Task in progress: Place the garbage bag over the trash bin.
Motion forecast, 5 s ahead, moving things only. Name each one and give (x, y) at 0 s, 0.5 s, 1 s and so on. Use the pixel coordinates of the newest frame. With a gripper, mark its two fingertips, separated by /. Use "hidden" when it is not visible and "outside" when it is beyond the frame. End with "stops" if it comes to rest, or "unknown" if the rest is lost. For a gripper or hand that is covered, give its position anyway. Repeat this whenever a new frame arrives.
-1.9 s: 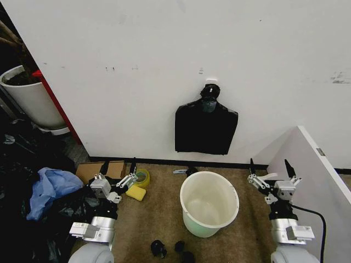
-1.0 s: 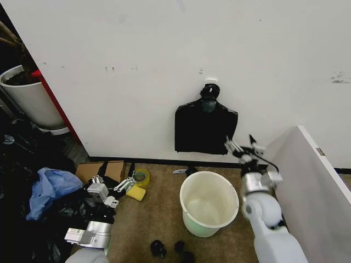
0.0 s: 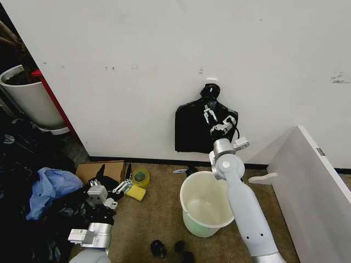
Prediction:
black garbage bag: (206, 125) (206, 124) (206, 125) (206, 126) (206, 132) (211, 137) (207, 146) (210, 141) (207, 138) (205, 134) (205, 135)
robot's left gripper: (105, 166)/(129, 166) (105, 168)/(129, 167) (105, 169)/(129, 167) (104, 168)/(128, 166) (102, 164)/(126, 163) (100, 161)/(125, 160) (103, 158)/(127, 157) (102, 157)/(126, 156) (102, 158)/(125, 156) stops
robot's right gripper: (212, 114)/(206, 103) (211, 104)/(208, 99) (211, 103)/(211, 103) (204, 127)/(204, 127) (202, 148)/(202, 148) (203, 163)/(203, 163) (196, 188)/(196, 188) (208, 173)/(203, 177) (231, 157)/(214, 161) (216, 146)/(199, 151) (218, 145)/(211, 148)

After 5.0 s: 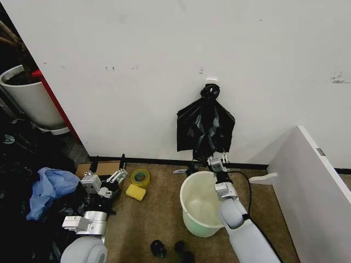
black garbage bag: (205, 135) (205, 136) (202, 135) (202, 135) (202, 134) (198, 133) (195, 141) (191, 161) (203, 152) (210, 165) (209, 175)
robot's left gripper: (99, 158)/(123, 156) (110, 155)/(133, 155) (147, 130)/(165, 143) (177, 128)/(187, 144) (187, 136)/(190, 144) (179, 128)/(179, 128) (167, 130)/(167, 130) (164, 151)/(165, 151) (183, 152)/(183, 152) (188, 151)/(188, 151) (193, 162)/(193, 163)
robot's right gripper: (218, 145)/(211, 148) (212, 146)/(212, 146) (207, 141)/(207, 141) (205, 141)/(205, 141) (205, 139)/(205, 139) (206, 141)/(206, 141) (217, 157)/(217, 157) (215, 174)/(215, 174) (236, 150)/(236, 150) (239, 154)/(239, 154) (223, 174)/(223, 174)

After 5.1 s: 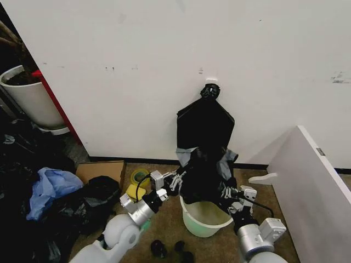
black garbage bag: (208, 178) (208, 188) (211, 197) (208, 207) (205, 214) (205, 216) (203, 216) (203, 218) (203, 223) (200, 211) (198, 213)
robot's left gripper: (190, 165)/(190, 165) (188, 182)/(188, 182) (185, 198)/(186, 198) (177, 206)/(177, 206) (166, 208)/(166, 208) (166, 205)/(166, 205) (163, 202)/(163, 202) (151, 205)/(162, 207) (143, 206)/(164, 212) (148, 207)/(170, 213) (150, 210)/(172, 216)
robot's right gripper: (222, 177)/(222, 177) (234, 191)/(234, 191) (242, 220)/(242, 220) (235, 236)/(235, 236) (235, 238)/(235, 238) (233, 229)/(233, 229) (236, 229)/(234, 230) (248, 244)/(233, 249) outside (248, 230)/(224, 235) (236, 225)/(218, 243)

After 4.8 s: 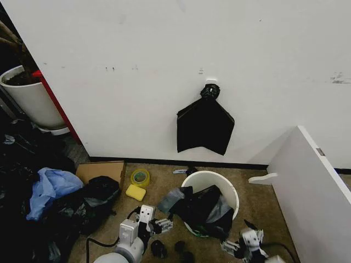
black garbage bag: (199, 211) (197, 216) (197, 216) (197, 216) (197, 216) (195, 213) (193, 209) (190, 205) (191, 206) (192, 208) (193, 209)
pale green trash bin: (209, 204) (209, 204) (209, 204) (209, 204) (209, 204) (210, 205) (211, 206) (213, 207) (214, 209) (215, 212) (216, 213)
robot's left gripper: (150, 208)/(172, 213) (149, 209)/(171, 214) (151, 210)/(172, 216) (150, 198)/(173, 205) (145, 194)/(168, 198) (144, 194)/(167, 197) (145, 194)/(168, 196) (145, 194)/(168, 196) (144, 194)/(168, 196) (134, 189)/(157, 189) (118, 184)/(139, 182)
robot's right gripper: (243, 221)/(220, 230) (225, 228)/(210, 251) (232, 237)/outside (247, 176)/(233, 189) (231, 174)/(217, 183) (225, 180)/(216, 187) (228, 186)/(225, 187) (235, 206)/(235, 206) (236, 215)/(236, 214) (239, 196)/(228, 190) (210, 189)/(189, 193)

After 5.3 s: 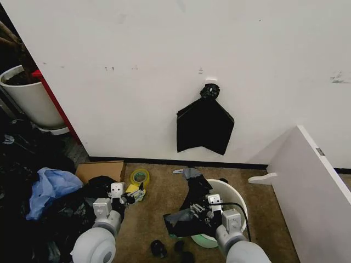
black garbage bag: (193, 209) (196, 205) (199, 204) (194, 207) (196, 207) (196, 207) (195, 206) (195, 199) (195, 193) (193, 186) (191, 179)
pale green trash bin: (216, 213) (216, 213) (216, 213) (216, 213) (216, 213) (216, 213) (214, 212) (206, 209) (197, 205) (191, 196) (184, 185)
robot's left gripper: (120, 185)/(142, 184) (127, 186)/(147, 186) (135, 188)/(155, 189) (160, 180)/(177, 183) (174, 183)/(191, 189) (179, 192)/(197, 200) (189, 200)/(202, 204) (190, 199)/(193, 200) (176, 192)/(177, 192) (173, 186)/(174, 186) (160, 169)/(160, 169)
robot's right gripper: (207, 195)/(190, 198) (209, 200)/(204, 200) (215, 203)/(215, 203) (203, 201)/(203, 201) (206, 206)/(206, 206) (207, 202)/(207, 202) (206, 203)/(206, 203) (214, 195)/(214, 195) (224, 186)/(224, 186) (233, 183)/(233, 183) (224, 192)/(224, 192)

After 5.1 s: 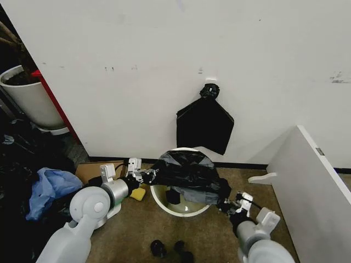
black garbage bag: (190, 178) (187, 173) (187, 178) (193, 186) (199, 192) (200, 197) (202, 200) (198, 185) (186, 168) stops
pale green trash bin: (183, 182) (181, 176) (183, 180) (189, 188) (194, 194) (192, 203) (190, 208) (188, 190) (180, 174) stops
robot's left gripper: (159, 167)/(160, 167) (155, 162)/(156, 162) (163, 166)/(164, 166) (167, 168)/(168, 168) (170, 172)/(171, 173) (168, 179)/(169, 179) (173, 180)/(174, 181) (166, 161)/(167, 161) (160, 157)/(161, 157) (159, 152)/(160, 153) (159, 153)/(160, 154)
robot's right gripper: (221, 194)/(221, 194) (220, 180)/(212, 180) (253, 171)/(229, 174) (217, 170)/(202, 185) (213, 171)/(209, 176) (209, 173)/(209, 173) (223, 167)/(223, 167) (224, 172)/(224, 172) (256, 170)/(245, 168) (224, 172)/(204, 186) (208, 179)/(198, 193)

